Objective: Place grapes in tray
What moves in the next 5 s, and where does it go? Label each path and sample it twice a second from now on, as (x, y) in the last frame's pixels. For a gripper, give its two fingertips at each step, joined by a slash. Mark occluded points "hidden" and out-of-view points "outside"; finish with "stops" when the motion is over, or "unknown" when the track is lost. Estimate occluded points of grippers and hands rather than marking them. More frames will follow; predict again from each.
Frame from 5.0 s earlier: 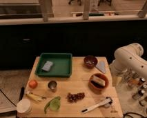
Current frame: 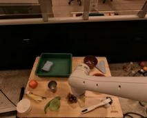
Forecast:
robot's right gripper: (82, 106)/(72, 90) (79, 108)/(71, 90) (77, 109)/(70, 91) (77, 110)/(70, 92) (77, 110)/(71, 92) (78, 111)/(71, 93) (79, 111)/(72, 94) (79, 111)/(73, 96) (80, 113)/(73, 95) stops

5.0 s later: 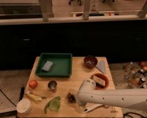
robot's right gripper: (81, 113)/(74, 95) (81, 113)/(74, 95) (82, 113)/(75, 95) (82, 112)/(75, 95) (83, 112)/(75, 95) (83, 112)/(75, 95) (83, 112)/(76, 95) stops

